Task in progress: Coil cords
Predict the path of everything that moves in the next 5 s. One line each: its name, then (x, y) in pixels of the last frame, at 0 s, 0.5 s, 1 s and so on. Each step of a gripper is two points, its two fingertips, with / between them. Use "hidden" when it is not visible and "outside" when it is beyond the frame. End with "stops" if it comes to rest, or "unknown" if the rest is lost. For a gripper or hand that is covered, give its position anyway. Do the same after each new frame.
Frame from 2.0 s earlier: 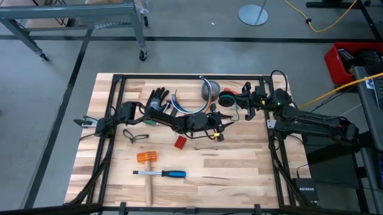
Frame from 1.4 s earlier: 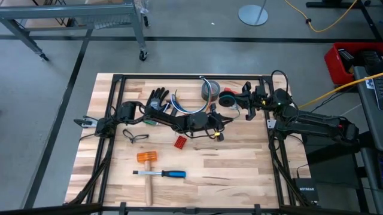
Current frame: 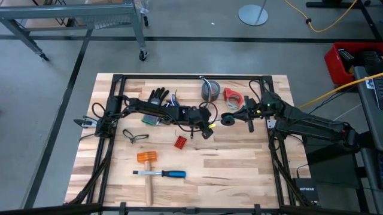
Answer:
black spool of green wire: (227, 119) (229, 122) (230, 119) (228, 113) (222, 107) (214, 101) (214, 100) (215, 107) (219, 117) (224, 126) (229, 131)
robot's left gripper: (210, 123)/(210, 123) (205, 124)/(205, 124) (212, 115)/(212, 115) (222, 109)/(222, 109) (225, 109)/(225, 109) (224, 110)/(224, 110) (220, 113)/(220, 113) (216, 120)/(216, 120) (211, 124)/(211, 124) (215, 126)/(215, 126) (219, 131)/(219, 131)
robot's right gripper: (231, 116)/(231, 116) (232, 119)/(232, 119) (233, 118)/(233, 118) (233, 111)/(233, 111) (225, 105)/(225, 105) (219, 100)/(219, 100) (219, 95)/(219, 95) (218, 106)/(218, 106) (222, 114)/(222, 114) (226, 125)/(226, 125) (232, 132)/(232, 132)

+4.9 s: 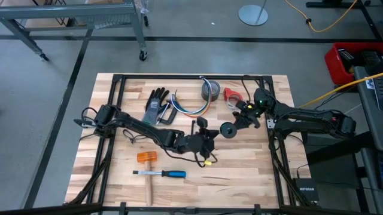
black spool of green wire: (228, 130) (231, 132) (233, 133) (233, 132) (232, 132) (232, 131) (230, 126) (226, 117) (221, 109) (223, 105) (225, 103)
robot's left gripper: (218, 129)/(218, 130) (221, 132)/(221, 133) (223, 132)/(223, 132) (224, 130)/(224, 131) (224, 127)/(224, 127) (224, 126)/(224, 127) (221, 130)/(221, 134) (222, 131)/(222, 135) (226, 133)/(227, 138) (230, 119)/(232, 122) (230, 114)/(232, 117)
robot's right gripper: (231, 131)/(231, 131) (235, 134)/(235, 134) (236, 135)/(236, 135) (236, 135)/(236, 135) (236, 135)/(236, 135) (236, 134)/(236, 134) (236, 134)/(236, 134) (236, 134)/(236, 134) (222, 112)/(222, 112) (222, 104)/(222, 104) (224, 101)/(224, 101)

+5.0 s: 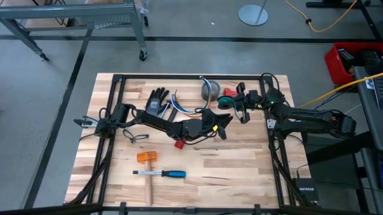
black spool of green wire: (225, 103) (225, 103) (223, 107) (223, 107) (224, 111) (230, 116) (232, 120) (232, 124) stops
robot's left gripper: (230, 114)/(232, 117) (232, 115)/(234, 117) (232, 115)/(234, 117) (233, 118)/(233, 118) (228, 122)/(228, 122) (227, 123)/(227, 123) (227, 125)/(227, 125) (227, 126)/(227, 126) stops
robot's right gripper: (224, 101)/(224, 101) (224, 99)/(224, 99) (221, 105)/(221, 104) (221, 104)/(221, 104) (223, 108)/(223, 108) (230, 117)/(230, 117) (232, 121)/(232, 121) (233, 126)/(233, 126) stops

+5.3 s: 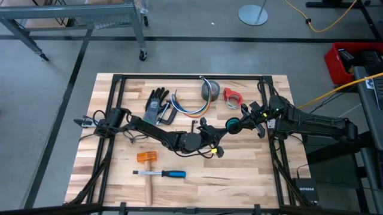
black spool of green wire: (234, 126) (234, 126) (234, 127) (235, 128) (233, 129) (218, 125) (184, 125) (167, 132) (165, 139) stops
robot's left gripper: (228, 127)/(228, 127) (228, 126)/(228, 127) (228, 123)/(231, 128) (230, 127)/(230, 127) (230, 128)/(230, 128) (214, 124)/(214, 124) (177, 122)/(177, 122) (163, 135)/(163, 135) (162, 143)/(162, 143) (161, 143)/(161, 143) (159, 142)/(159, 142)

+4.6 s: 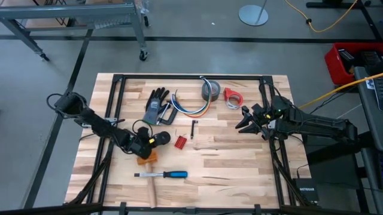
robot's left gripper: (161, 142)/(161, 142) (159, 142)/(159, 142) (158, 144)/(160, 143) (152, 149)/(154, 148) (149, 152)/(151, 152) (151, 134)/(152, 134) (136, 101)/(138, 104) (135, 100)/(137, 102) (131, 108)/(131, 111) (125, 123)/(124, 127) (137, 134)/(135, 138)
robot's right gripper: (239, 132)/(236, 129) (238, 133)/(236, 129) (238, 133)/(236, 129) (238, 133)/(236, 129) (239, 132)/(236, 129) (244, 128)/(241, 123) (254, 121)/(251, 116) (261, 120)/(257, 114) (270, 115)/(266, 109) (268, 110)/(265, 104) (266, 110)/(263, 104)

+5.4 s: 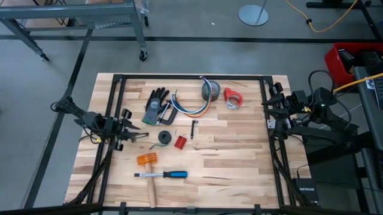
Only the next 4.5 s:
robot's left gripper: (140, 131)/(139, 134) (144, 114)/(144, 117) (148, 114)/(148, 117) (149, 118)/(149, 121) stops
robot's right gripper: (263, 110)/(261, 104) (255, 108)/(253, 103) (254, 106)/(252, 101) (274, 122)/(269, 116) (264, 118)/(262, 113) (247, 122)/(245, 117) (240, 125)/(239, 120) (237, 118)/(236, 114) (235, 115)/(236, 111) (235, 115)/(236, 111)

